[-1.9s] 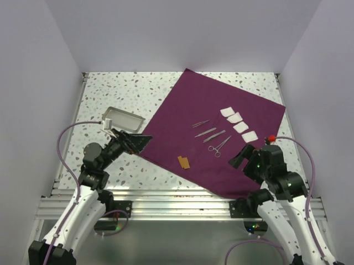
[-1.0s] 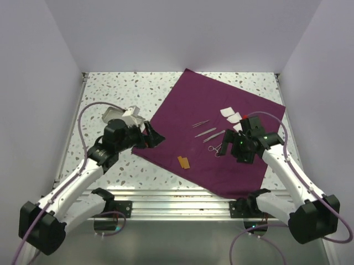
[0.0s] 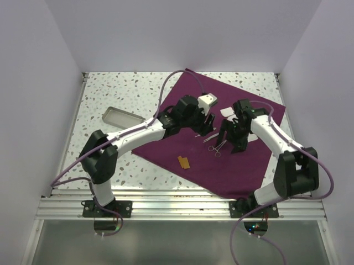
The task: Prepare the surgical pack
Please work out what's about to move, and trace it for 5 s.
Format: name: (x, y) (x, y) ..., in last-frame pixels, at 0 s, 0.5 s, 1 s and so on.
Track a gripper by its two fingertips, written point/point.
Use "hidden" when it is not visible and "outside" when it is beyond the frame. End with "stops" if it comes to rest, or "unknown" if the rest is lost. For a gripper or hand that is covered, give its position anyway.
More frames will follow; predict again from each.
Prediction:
ring-handled steel forceps: (219, 147) (219, 147) (219, 147) (219, 147) (219, 147) (220, 147) (221, 147) (221, 148) (218, 146) (203, 135) (197, 133)
robot's left gripper: (204, 122)/(212, 129) (202, 131)/(208, 137) (194, 128)/(202, 135) (177, 122)/(188, 128) (174, 123)/(185, 129) (171, 123)/(182, 128) (170, 123)/(181, 128) (170, 125)/(182, 130) (175, 126)/(185, 131) (189, 128)/(196, 131) (190, 135)/(196, 137)
robot's right gripper: (216, 146)/(231, 152) (231, 143)/(243, 151) (225, 145)/(232, 150) (223, 143)/(229, 147) (222, 142)/(227, 146) (224, 144)/(225, 145) (224, 144)/(225, 145) (224, 145)/(226, 145) (220, 141)/(222, 141) (202, 129)/(203, 129) (196, 128)/(198, 128)

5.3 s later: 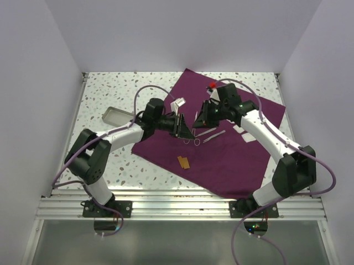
ring-handled steel forceps: (193, 132) (160, 126) (127, 119) (127, 120) (129, 121) (129, 121) (129, 121) (129, 121) hidden hidden hidden
long steel tweezers: (214, 136) (214, 136) (214, 136) (214, 136) (214, 136) (214, 137) (215, 138) (208, 132) (195, 124) (187, 121) hidden
robot's left gripper: (194, 138)/(194, 138) (152, 120)/(152, 120) (130, 117)/(130, 117) (130, 119)/(130, 119) (127, 124)/(133, 115) (139, 118)/(147, 113) (142, 116)/(151, 112) (159, 116)/(169, 113) (179, 123)/(189, 122) (184, 128)/(189, 128) (158, 120)/(158, 120)
robot's right gripper: (193, 126)/(194, 126) (205, 113)/(217, 119) (205, 121)/(217, 128) (205, 123)/(217, 129) (212, 127)/(222, 133) (213, 135)/(220, 140) (216, 137)/(217, 137) (209, 131)/(210, 132) (189, 121)/(190, 121) (187, 120)/(188, 120) (193, 108)/(204, 113)

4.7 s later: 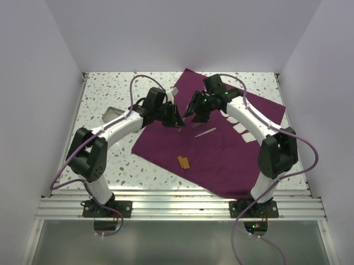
long steel tweezers: (183, 119) hidden hidden (124, 122) (124, 122) (124, 122) (124, 122) (124, 122) hidden (124, 122) (124, 122)
small thin steel tweezers: (201, 124) (201, 124) (201, 124) (201, 124) (201, 124) (201, 124) (201, 125) (188, 119) (175, 115) hidden (127, 119)
robot's left gripper: (184, 126)/(184, 126) (129, 119)/(129, 119) (126, 123)/(126, 123) (122, 125)/(128, 117) (131, 123)/(138, 117) (143, 119)/(150, 116) (146, 116)/(155, 113) (162, 117)/(172, 115) (177, 122)/(177, 122) (142, 119)/(142, 119) (126, 119)/(128, 117)
robot's right gripper: (184, 116)/(192, 120) (200, 112)/(212, 117) (199, 118)/(211, 123) (202, 122)/(213, 127) (203, 117)/(210, 122) (205, 121)/(208, 124) (206, 123)/(206, 123) (189, 113)/(189, 113) (175, 110)/(175, 110) (189, 107)/(199, 112) (195, 113)/(205, 117)

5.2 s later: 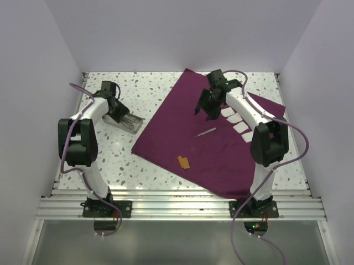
robot's left gripper: (125, 120)/(129, 116) (128, 121)/(135, 115) (145, 119)/(152, 116) (148, 117)/(155, 114) (152, 118)/(159, 116) (156, 120)/(164, 117) (167, 126)/(175, 124) (166, 126)/(175, 125) (165, 128)/(174, 126) (165, 127)/(174, 126) (169, 125)/(178, 120)
robot's right gripper: (196, 114)/(206, 119) (207, 126)/(214, 131) (206, 130)/(211, 134) (206, 131)/(210, 134) (208, 132)/(209, 133) (207, 131)/(207, 131) (202, 129)/(205, 131) (197, 139)/(200, 141) (198, 141)/(201, 142) (200, 142)/(200, 142) (194, 137)/(194, 137)

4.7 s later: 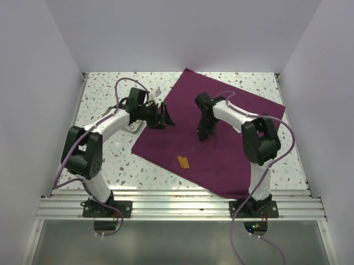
pointed steel scalpel handle: hidden (185, 125) (178, 124) (133, 118) (123, 119) (124, 120) hidden hidden hidden hidden hidden
robot's left gripper: (165, 128)/(174, 125) (170, 124)/(179, 118) (176, 126)/(179, 124) (143, 114)/(143, 114) (123, 116)/(123, 115) (119, 123)/(124, 116) (140, 134)/(147, 130) (140, 134)/(147, 130) stops
robot's right gripper: (201, 140)/(201, 140) (186, 137)/(186, 137) (179, 134)/(179, 134) (172, 129)/(180, 130) (178, 141)/(186, 140) (183, 150)/(192, 148) (186, 164)/(193, 163) (180, 162)/(188, 159) (183, 162)/(191, 159) (182, 165)/(191, 163) (185, 166)/(190, 165)

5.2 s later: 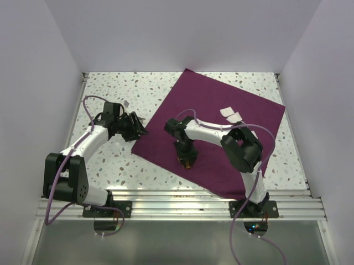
orange bandage strip: (187, 163) (184, 158) (176, 153) (173, 150) (169, 146) (143, 129) (127, 119) (127, 119) hidden hidden hidden
robot's left gripper: (141, 137)/(148, 133) (148, 139)/(155, 134) (164, 141)/(168, 136) (168, 144)/(170, 141) (168, 142)/(168, 142) (128, 114)/(128, 114) (119, 120)/(126, 114) (126, 123)/(134, 117) (129, 128)/(137, 123) stops
robot's right gripper: (186, 166)/(190, 165) (181, 160)/(186, 158) (172, 155)/(176, 153) (170, 151)/(174, 150) (170, 150)/(178, 146) (179, 143)/(189, 140) (178, 147)/(188, 145) (178, 161)/(188, 157) (181, 165)/(188, 161) (183, 164)/(187, 162) (182, 160)/(186, 159)

